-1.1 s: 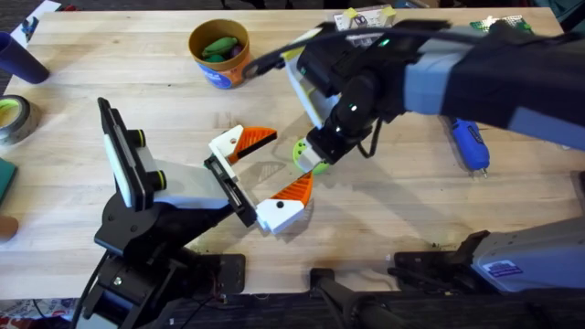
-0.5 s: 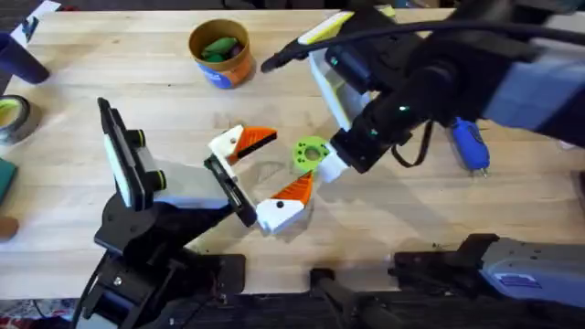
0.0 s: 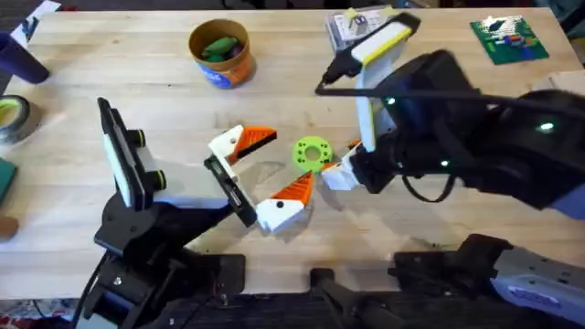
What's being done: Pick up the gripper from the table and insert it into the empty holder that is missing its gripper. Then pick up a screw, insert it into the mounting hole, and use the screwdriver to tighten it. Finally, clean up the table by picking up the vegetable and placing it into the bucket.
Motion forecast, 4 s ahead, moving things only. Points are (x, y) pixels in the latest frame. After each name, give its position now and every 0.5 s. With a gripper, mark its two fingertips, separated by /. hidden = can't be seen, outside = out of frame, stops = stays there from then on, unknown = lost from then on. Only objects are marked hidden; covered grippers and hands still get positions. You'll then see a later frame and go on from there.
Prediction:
robot's right gripper: (328, 169)/(349, 152) (315, 165)/(331, 152) (318, 166)/(327, 160) (323, 161)/(323, 161) (330, 148)/(330, 148) (311, 100)/(311, 100) (248, 116)/(248, 116) (231, 136)/(231, 136) (231, 133)/(231, 133)

